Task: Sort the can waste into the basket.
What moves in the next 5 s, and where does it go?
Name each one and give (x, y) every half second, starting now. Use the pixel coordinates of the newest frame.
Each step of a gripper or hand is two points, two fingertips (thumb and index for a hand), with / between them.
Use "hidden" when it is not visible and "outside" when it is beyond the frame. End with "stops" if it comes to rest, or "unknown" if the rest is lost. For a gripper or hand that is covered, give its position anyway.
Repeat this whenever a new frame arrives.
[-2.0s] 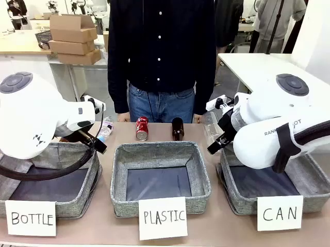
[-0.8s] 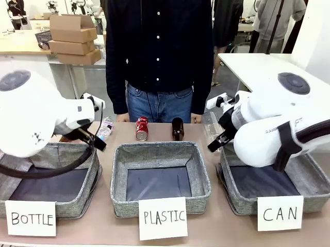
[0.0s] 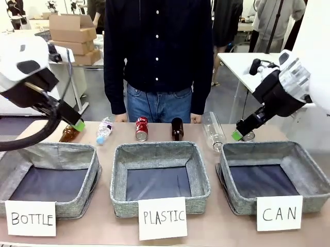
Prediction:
brown glass bottle: (72, 130) (72, 130) (72, 130) (72, 131) (107, 87) hidden hidden (80, 117) (65, 144) (51, 172) (43, 184)
hand on the left: (126, 125)/(122, 130) (119, 116)/(116, 122) (112, 108)/(110, 115) (93, 120)/(80, 123) (115, 87)/(106, 97) outside outside (100, 112)/(80, 125) (107, 117)/(94, 127) (115, 122)/(109, 129) (118, 124)/(115, 130)
hand on the right: (191, 123)/(195, 128) (191, 123)/(195, 128) (191, 123)/(194, 128) (192, 123)/(195, 128) (192, 123)/(195, 128) (190, 123)/(194, 128) (191, 124)/(195, 128) (190, 123)/(193, 127) (185, 122)/(189, 126) (181, 122)/(185, 126) (177, 120)/(183, 125)
robot's left gripper: (81, 128)/(59, 118) (65, 106)/(57, 114) (30, 81)/(42, 108) stops
robot's right gripper: (252, 126)/(235, 136) (260, 124)/(253, 115) (275, 121)/(290, 95) (277, 124)/(290, 98) (272, 123)/(278, 99) (256, 106)/(239, 98) (275, 118)/(252, 115) (267, 116)/(246, 118) (255, 122)/(237, 126) (252, 132)/(236, 134) (249, 132)/(238, 134)

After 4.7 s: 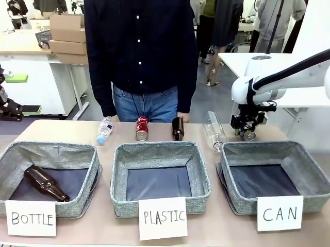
brown glass bottle: (45, 183) (42, 184) (41, 185) (41, 185) (41, 185) (41, 185) (41, 185) (41, 185) (41, 185) (35, 187) (32, 188)
brown glass bottle: (178, 129) (178, 129) (178, 129) (170, 114) (159, 92) hidden hidden hidden (86, 101) (57, 174) (56, 181)
black Pepsi can: (245, 130) (247, 130) (250, 123) (264, 112) (284, 118) (289, 130) (285, 141) (268, 177) (267, 175) (265, 170) (265, 169)
hand on the left: (118, 124)/(114, 130) (119, 124)/(115, 130) (123, 124)/(120, 129) (129, 123)/(126, 129) (129, 123)/(125, 129) (131, 82)/(127, 86) (135, 1)/(129, 0) outside (87, 111)/(74, 126) (68, 169)/(48, 184) (101, 134)/(89, 143)
hand on the right: (179, 122)/(183, 126) (176, 119)/(183, 124) (172, 123)/(184, 129) (162, 114)/(177, 123) (152, 90)/(164, 102) outside outside (171, 79)/(176, 91) (188, 121)/(192, 123) (185, 119)/(187, 122) (183, 121)/(186, 123)
robot's right gripper: (247, 134)/(241, 135) (244, 133)/(243, 133) (248, 132)/(239, 133) (264, 109)/(254, 109) (281, 129)/(279, 133) (278, 132)/(282, 141) (279, 135)/(283, 146) (279, 132)/(288, 149) (276, 131)/(283, 141) (276, 113)/(288, 99) (256, 102)/(254, 75)

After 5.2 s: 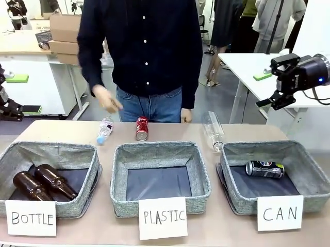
dented red can: (142, 129) (142, 129) (142, 129) (142, 129) (142, 129) (142, 129) (142, 129) (142, 129) (141, 129) (139, 122) (136, 110)
large clear plastic bottle: (214, 131) (214, 131) (214, 131) (214, 131) (214, 131) hidden hidden hidden (169, 153) (168, 159) (167, 170)
hand on the left: (122, 108)/(115, 112) (118, 124)/(113, 130) (118, 124)/(114, 130) (123, 123)/(120, 129) (128, 123)/(124, 129) outside outside (128, 122)/(124, 128) stops
hand on the right: (182, 122)/(186, 124) (178, 122)/(183, 124) (178, 122)/(183, 124) (178, 120)/(183, 123) (201, 118)/(224, 128) outside outside outside (162, 137)/(187, 158) (169, 132)/(188, 149) (179, 125)/(189, 134)
robot's left gripper: (28, 81)/(40, 108) (28, 81)/(40, 108) (28, 81)/(40, 108) (71, 81)/(65, 102) (136, 103)/(118, 114) (141, 108)/(122, 116) (144, 117)/(126, 122) (154, 124)/(136, 128) (149, 131)/(136, 133) (147, 131)/(138, 133) (147, 123)/(139, 125)

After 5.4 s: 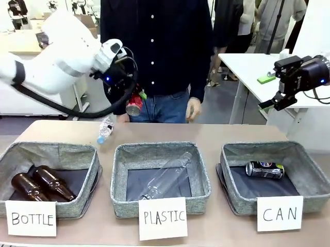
dented red can: (135, 101) (124, 121) (113, 141) (103, 161) (95, 175) (133, 148) (212, 137) (259, 153) (277, 160) (276, 182) (274, 186)
small water bottle with blue cap: (105, 130) (105, 130) (105, 130) (105, 130) (107, 129) (132, 70) hidden hidden hidden hidden hidden
hand on the left: (128, 123)/(125, 129) (124, 122)/(117, 128) (120, 122)/(109, 128) (116, 121)/(102, 127) (114, 122)/(97, 127) (134, 73)/(122, 66) outside outside outside outside outside
robot's left gripper: (146, 99)/(137, 103) (126, 149)/(122, 150) (126, 149)/(122, 150) (126, 149)/(122, 150) (107, 181)/(106, 179) (134, 150)/(132, 145) (232, 141)/(229, 132) (269, 166)/(269, 156) (286, 173)/(283, 161) (289, 166)/(284, 151) (282, 166)/(271, 151)
robot's right gripper: (260, 107)/(259, 82) (260, 107)/(259, 82) (262, 106)/(261, 81) outside outside outside stops

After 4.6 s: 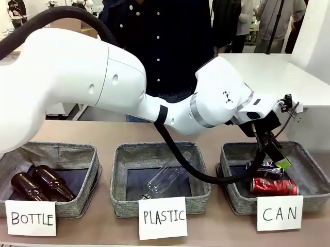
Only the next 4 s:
small water bottle with blue cap: hidden hidden hidden hidden hidden (135, 169) (133, 178) (133, 181) (133, 181)
hand on the left: outside outside outside outside outside (146, 163)/(123, 172) (135, 109)/(128, 117) (124, 109)/(122, 115) (118, 123)/(115, 129)
hand on the right: outside outside (189, 123)/(193, 126) (189, 123)/(194, 125) (191, 122)/(195, 125) (192, 122)/(196, 124) (188, 122)/(192, 124) (183, 122)/(188, 124) (181, 122)/(185, 124)
robot's left gripper: (289, 166)/(283, 150) (271, 166)/(260, 153) (181, 130)/(172, 132) (46, 83)/(56, 107) outside/(9, 135) outside/(16, 126) stops
robot's right gripper: outside outside outside outside (281, 72)/(295, 43) (307, 73)/(319, 47) (304, 74)/(316, 49) stops

